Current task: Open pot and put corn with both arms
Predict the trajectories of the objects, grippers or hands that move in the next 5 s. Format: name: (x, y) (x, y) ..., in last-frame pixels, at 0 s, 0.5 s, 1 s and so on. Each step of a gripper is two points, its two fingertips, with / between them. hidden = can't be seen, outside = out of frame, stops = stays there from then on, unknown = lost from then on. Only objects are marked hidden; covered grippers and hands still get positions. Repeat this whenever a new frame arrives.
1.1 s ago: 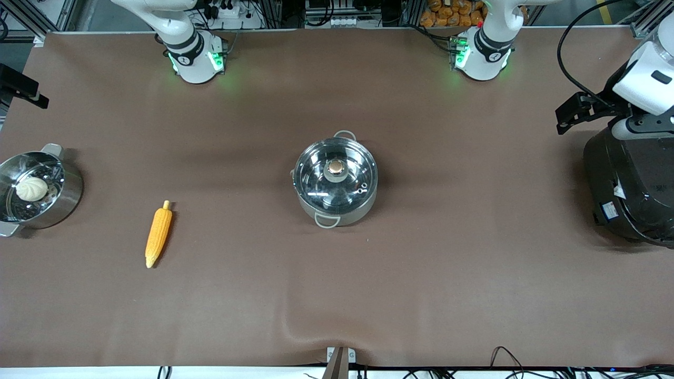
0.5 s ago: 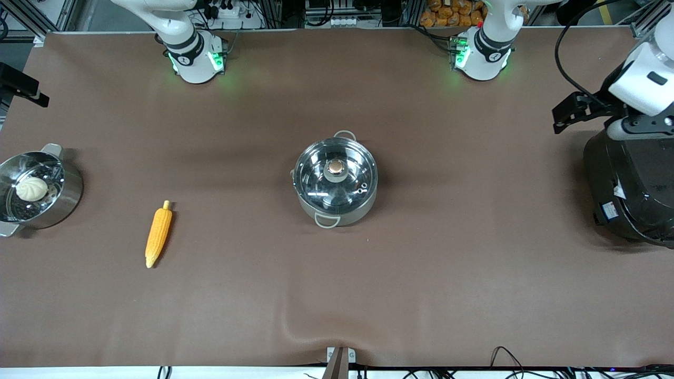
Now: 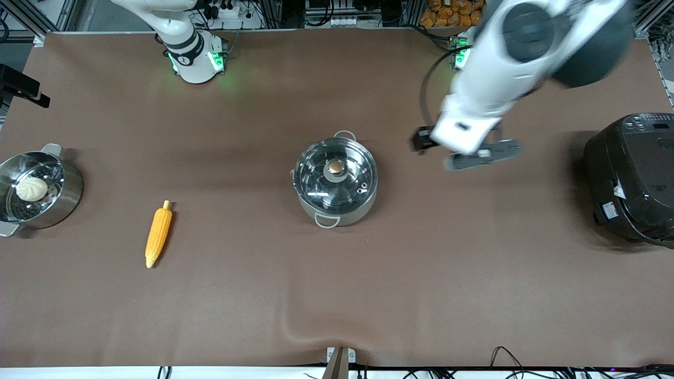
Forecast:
glass pot lid with knob: (336, 174) (336, 174) (336, 174) (336, 174) (336, 174) (336, 174) (336, 174) (345, 175) (403, 182) (498, 198) (487, 201)
yellow corn cob: (159, 234) (159, 234) (159, 234) (159, 234) (159, 234) (159, 234) (159, 234) (161, 233) (176, 224) (227, 205) (287, 193)
robot's left gripper: (422, 152)/(460, 142) (342, 169)/(374, 157) (326, 176)/(355, 163) (321, 172)/(350, 160) (320, 171)/(349, 160) (323, 173)/(349, 162) (328, 172)/(343, 166) (330, 172)/(345, 166) (393, 173)/(410, 164) (499, 198)/(518, 192) (485, 205)/(500, 201)
robot's right gripper: (4, 104)/(48, 104) (32, 129)/(71, 129) (81, 174)/(113, 175) (115, 205)/(144, 206) (134, 216)/(161, 217) (141, 225)/(166, 226) (143, 233)/(169, 234) (154, 231)/(166, 232) (169, 223)/(180, 223) (226, 202)/(238, 203) (298, 176)/(299, 176)

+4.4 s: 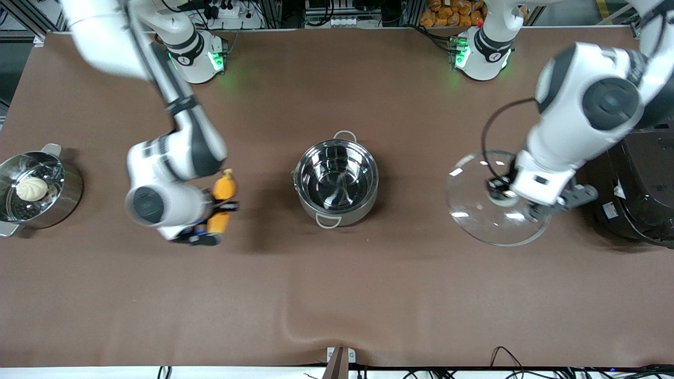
glass pot lid with knob: (499, 198) (489, 201) (481, 203) stops
yellow corn cob: (220, 206) (281, 194) (328, 185) stops
robot's left gripper: (493, 194)/(511, 188) (487, 207)/(503, 202) (477, 201)/(491, 197) (484, 207)/(503, 201) (537, 211)/(569, 197) (581, 190)/(622, 180) (604, 172)/(649, 164) (590, 152)/(636, 145) (592, 153)/(638, 145) (587, 154)/(631, 147) (579, 153)/(622, 147)
robot's right gripper: (217, 205)/(228, 206) (294, 178)/(295, 178) (321, 181)/(323, 181) (325, 193)/(329, 191) (328, 190)/(333, 188) (326, 190)/(332, 186) (324, 189)/(331, 185) (316, 192)/(339, 179) (314, 191)/(340, 180) (247, 201)/(280, 193) (153, 198)/(190, 194)

